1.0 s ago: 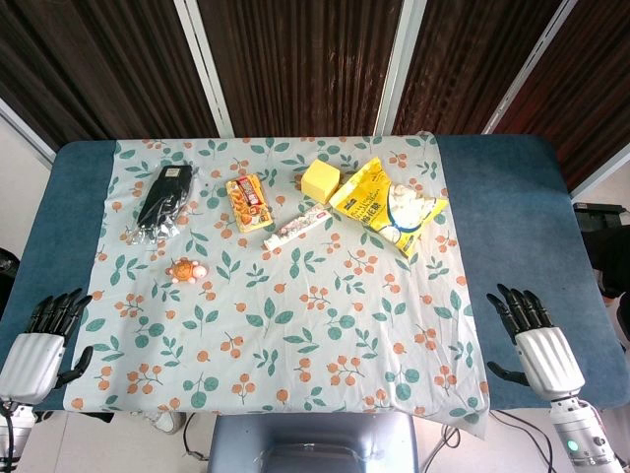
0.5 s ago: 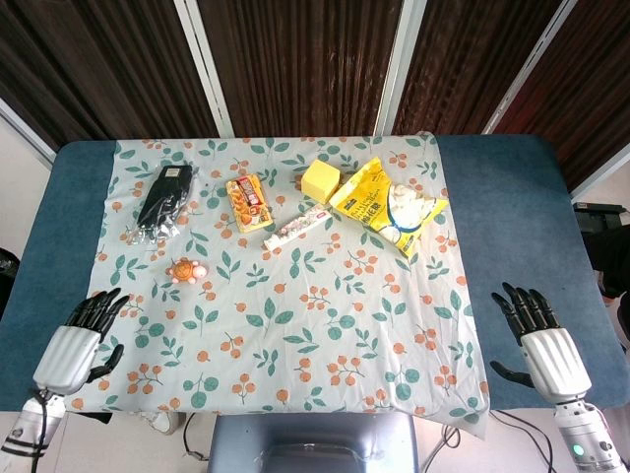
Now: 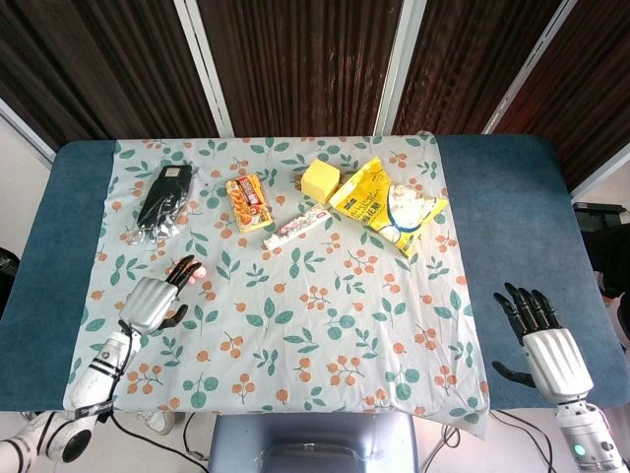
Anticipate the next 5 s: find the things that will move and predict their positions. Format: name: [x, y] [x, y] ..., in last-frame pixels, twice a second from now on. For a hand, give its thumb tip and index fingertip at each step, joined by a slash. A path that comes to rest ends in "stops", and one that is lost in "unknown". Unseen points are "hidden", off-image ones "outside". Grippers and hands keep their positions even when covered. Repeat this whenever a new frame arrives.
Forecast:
small orange and pink toy turtle: [186, 270] [186, 270] [186, 270] [186, 271] [190, 275] [192, 277] [194, 279] [194, 280] stops
left robot hand: [186, 305]/[201, 263] [189, 282]/[202, 244] [180, 283]/[190, 254] [177, 283]/[184, 260] [180, 283]/[186, 264] [182, 284]/[189, 263] [186, 289]/[199, 253] [194, 294]/[207, 260] [190, 292]/[198, 270] [191, 292]/[197, 273] [191, 292]/[203, 262]
right robot hand: [493, 363]/[494, 293] [496, 366]/[497, 295] [493, 369]/[494, 298] [492, 372]/[492, 300] [490, 373]/[490, 301] stops

